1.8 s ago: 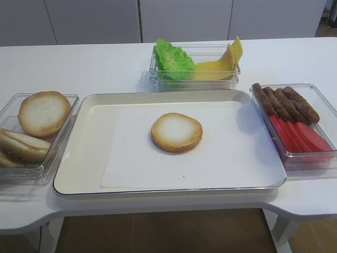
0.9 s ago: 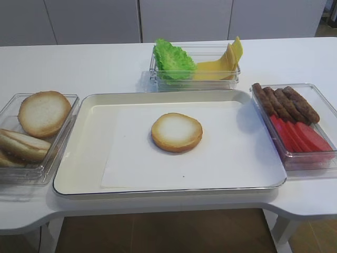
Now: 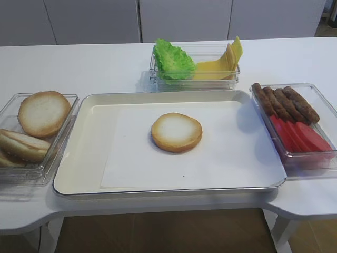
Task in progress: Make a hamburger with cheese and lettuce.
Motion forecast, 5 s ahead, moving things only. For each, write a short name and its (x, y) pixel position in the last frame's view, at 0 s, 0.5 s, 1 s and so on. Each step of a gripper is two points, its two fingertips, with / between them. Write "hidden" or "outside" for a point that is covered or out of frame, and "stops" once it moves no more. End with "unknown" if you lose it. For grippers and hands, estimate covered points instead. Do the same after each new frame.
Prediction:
black robot gripper: outside outside outside outside (158, 22)/(172, 17) (153, 47)/(167, 42) (153, 57)/(167, 51) (155, 58)/(168, 52) (156, 59)/(168, 54) (157, 59)/(167, 55) (159, 58)/(164, 56)

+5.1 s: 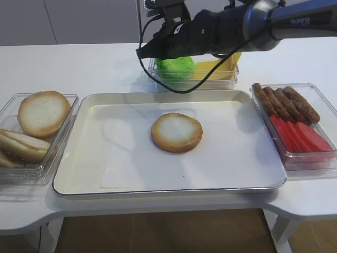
green lettuce leaf: (174, 63) (171, 61) (171, 61) (171, 61) (171, 61) (170, 60) (166, 56) (163, 48) (168, 29) (200, 23) (229, 46)
black robot gripper: (160, 58)/(163, 56) (158, 53)/(162, 52) (158, 53)/(162, 52) (158, 53)/(162, 52) (158, 53)/(162, 52) (158, 50)/(162, 49) (159, 42)/(163, 41) (160, 29)/(164, 29) outside outside (217, 14)/(222, 14)

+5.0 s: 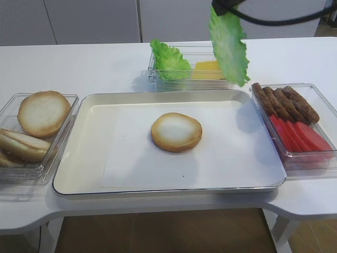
green lettuce leaf: (229, 46) (227, 94) (213, 104) (204, 108) (196, 114) (189, 120) (186, 123) (182, 126) (176, 129) (173, 130) (173, 130)
black robot gripper: (217, 14)/(222, 14) (216, 65)/(221, 65) (203, 79)/(207, 77) (194, 83)/(199, 82) (181, 91)/(185, 90) (167, 100)/(173, 100) (161, 105)/(170, 106) (156, 110)/(167, 112) (157, 100)/(176, 101) (177, 93)/(200, 92) (227, 81)/(254, 77)

